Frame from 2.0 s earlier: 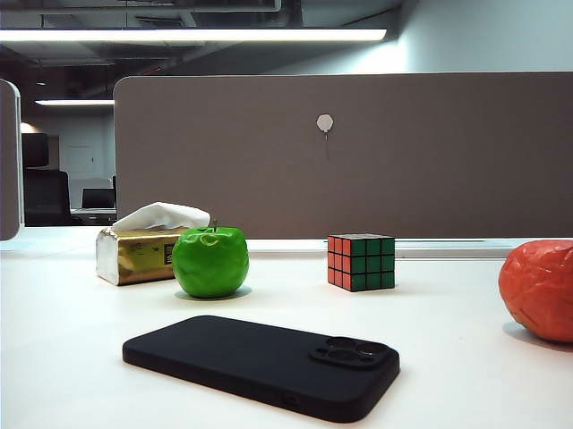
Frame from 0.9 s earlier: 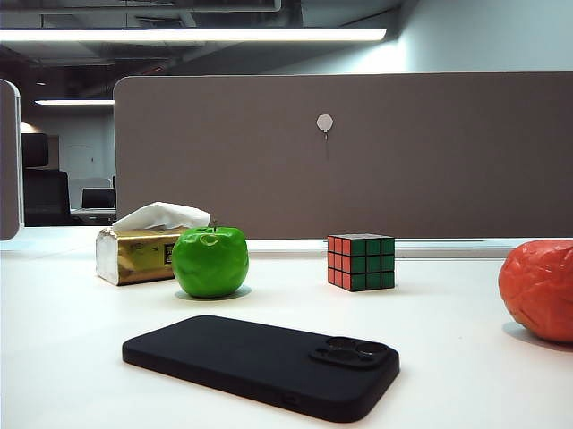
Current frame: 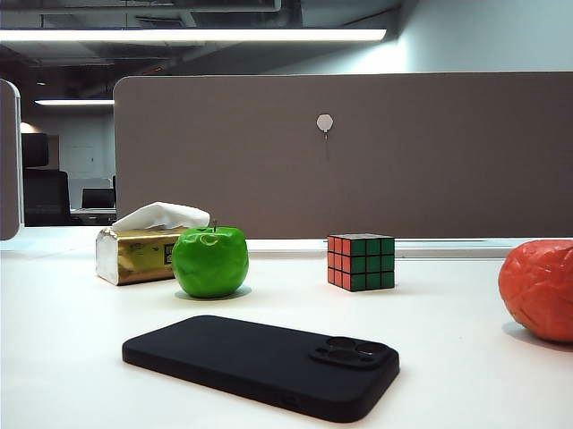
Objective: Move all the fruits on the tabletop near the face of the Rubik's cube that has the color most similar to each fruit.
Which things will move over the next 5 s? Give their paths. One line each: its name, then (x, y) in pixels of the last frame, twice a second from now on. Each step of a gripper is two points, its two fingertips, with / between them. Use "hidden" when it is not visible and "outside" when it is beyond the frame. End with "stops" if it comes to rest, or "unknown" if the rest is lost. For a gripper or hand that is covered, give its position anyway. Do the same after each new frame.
green apple: (210, 262) (210, 262) (210, 262) (210, 262) (210, 262) (216, 262) (238, 262) (265, 263) (304, 266) (346, 270) (355, 271)
robot's left gripper: outside outside (50, 55)/(50, 55) (125, 142)/(125, 142) (164, 215)/(164, 215) (166, 249)/(166, 249) (220, 225)/(220, 225) (231, 246)/(231, 246) (278, 270)/(278, 270) (313, 268)/(313, 268) (272, 221)/(272, 221)

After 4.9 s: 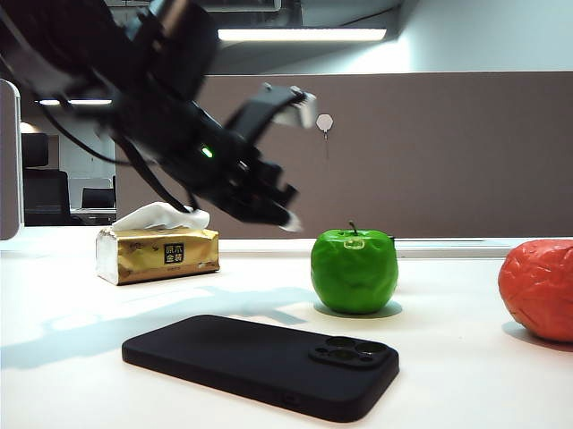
green apple: (355, 271) (355, 271) (355, 271) (360, 271) (362, 271) (368, 270) (376, 269) (389, 267) (396, 266) stops
robot's left gripper: (295, 230)/(295, 230) (267, 243)/(267, 243) (300, 267)/(300, 267) (313, 260)/(313, 260) (337, 258)/(337, 258) (330, 281)/(330, 281) (344, 253)/(344, 253) (351, 252)/(351, 252) (358, 243)/(358, 243) (356, 232)/(356, 232) (225, 58)/(225, 58)

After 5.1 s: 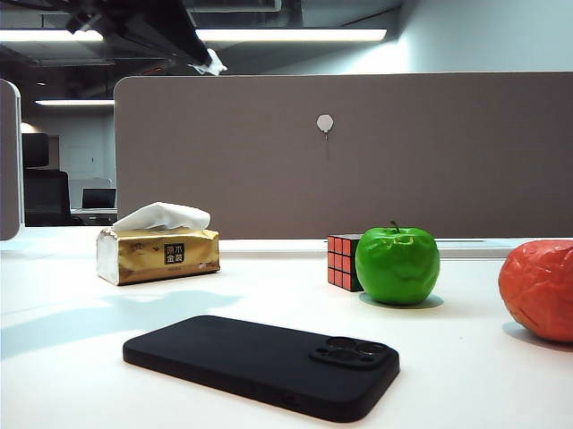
robot's left gripper: (207, 61)/(207, 61) (175, 44)/(175, 44) (162, 26)/(162, 26) outside outside outside stops
robot's right gripper: outside outside outside outside outside (560, 99)/outside (561, 149)/outside (556, 157)/outside (535, 199)/outside (550, 252)/outside (535, 237)/outside

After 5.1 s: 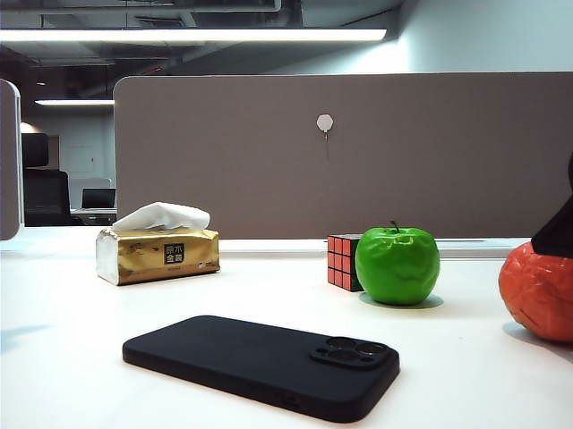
wrinkled red-orange fruit: (553, 290) (557, 290) (568, 287) (565, 286) (565, 279) (497, 203) (412, 151) (328, 164) (313, 171) (307, 185) (308, 199)
robot's left gripper: outside outside outside outside outside outside outside outside outside outside (108, 53)/(108, 53)
robot's right gripper: (536, 244)/outside (523, 266)/outside (520, 268)/outside (518, 269)/outside (528, 262)/outside (451, 157)/(504, 170) (383, 121)/(431, 137) (300, 139)/(345, 152) (285, 144)/(329, 156) (279, 162)/(323, 173) (277, 176)/(321, 182)

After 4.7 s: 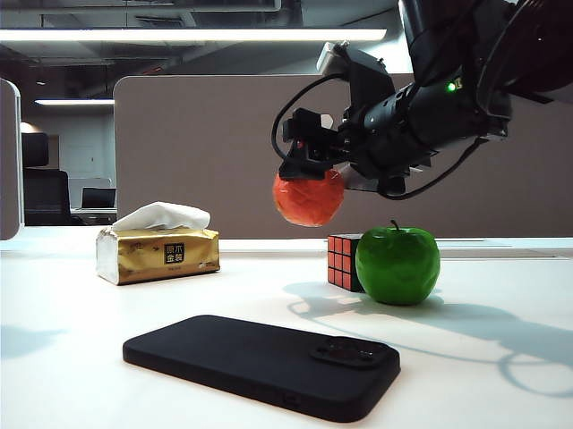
wrinkled red-orange fruit: (308, 194) (308, 204) (314, 208) (313, 201) (311, 206) (311, 228) (311, 233) (308, 233) (307, 233) (301, 246) (297, 257)
robot's left gripper: outside (146, 69)/(146, 69) (179, 91)/(179, 91) (192, 97)/(192, 97) stops
robot's right gripper: (281, 171)/(325, 181) (280, 187)/(324, 192) (287, 193)/(332, 197) (284, 184)/(329, 189) (282, 190)/(326, 195) (283, 216)/(327, 219) (283, 219)/(328, 222) (280, 220)/(324, 223) (277, 222)/(322, 224) (272, 222)/(322, 224) (275, 224)/(327, 225)

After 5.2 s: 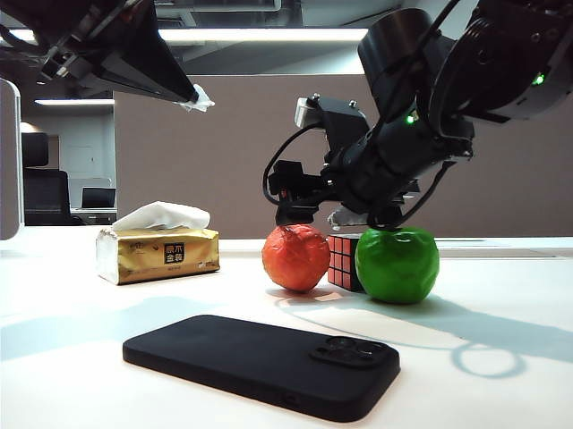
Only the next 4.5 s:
wrinkled red-orange fruit: (296, 258) (285, 261) stops
robot's left gripper: (194, 98)/(194, 98) (194, 98)/(194, 98) (138, 41)/(138, 41) outside outside outside outside outside outside outside
robot's right gripper: (275, 223)/(328, 224) (289, 113)/(342, 123) outside outside outside outside outside outside outside outside

